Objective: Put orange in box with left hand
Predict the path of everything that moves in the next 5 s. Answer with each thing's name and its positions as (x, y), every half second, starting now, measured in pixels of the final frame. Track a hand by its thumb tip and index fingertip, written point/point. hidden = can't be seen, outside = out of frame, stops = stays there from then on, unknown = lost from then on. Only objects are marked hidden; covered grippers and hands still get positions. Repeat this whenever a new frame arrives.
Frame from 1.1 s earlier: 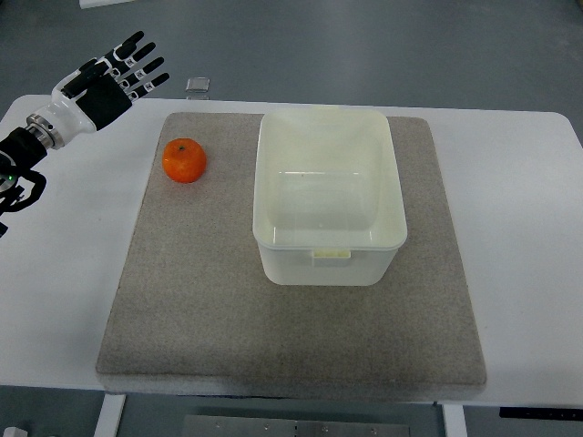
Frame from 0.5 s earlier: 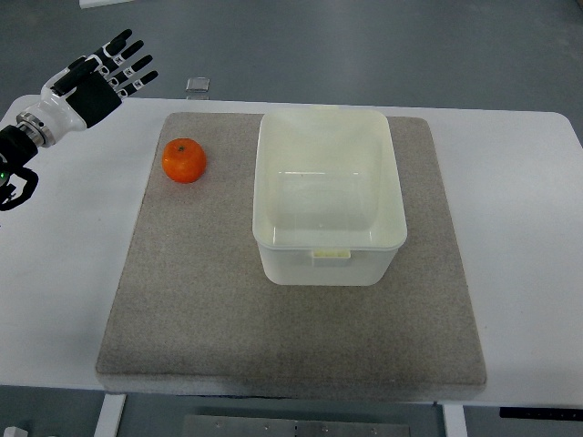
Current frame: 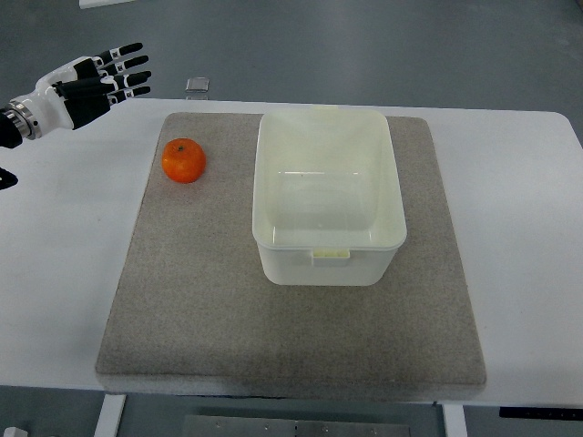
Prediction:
orange: (184, 160) (184, 160) (184, 160) (183, 161) (182, 152) (210, 107) (279, 128) (313, 170) (333, 183) (312, 196) (289, 209)
black and white robot hand: (147, 77)/(141, 46) (161, 143)/(170, 83) (170, 170)/(191, 113) (177, 191)/(207, 141) (180, 179)/(206, 143) (203, 140)/(238, 102) (265, 164)/(314, 126) (297, 200)/(343, 170) (314, 208)/(370, 172) (269, 124)/(297, 96) (219, 34)/(217, 17)

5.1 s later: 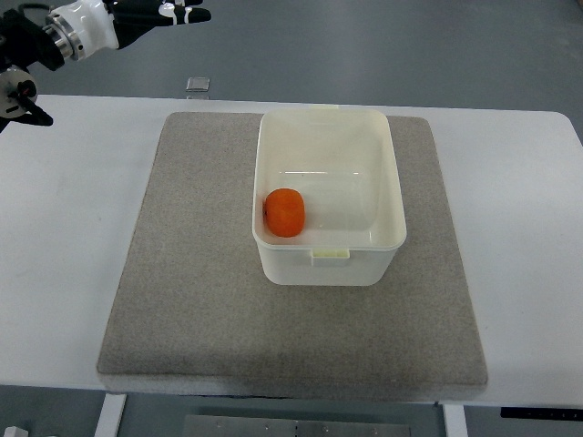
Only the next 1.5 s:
black and white robot hand: (210, 15)/(201, 1) (153, 33)/(151, 9) (128, 36)/(137, 24) (116, 37)/(123, 25)

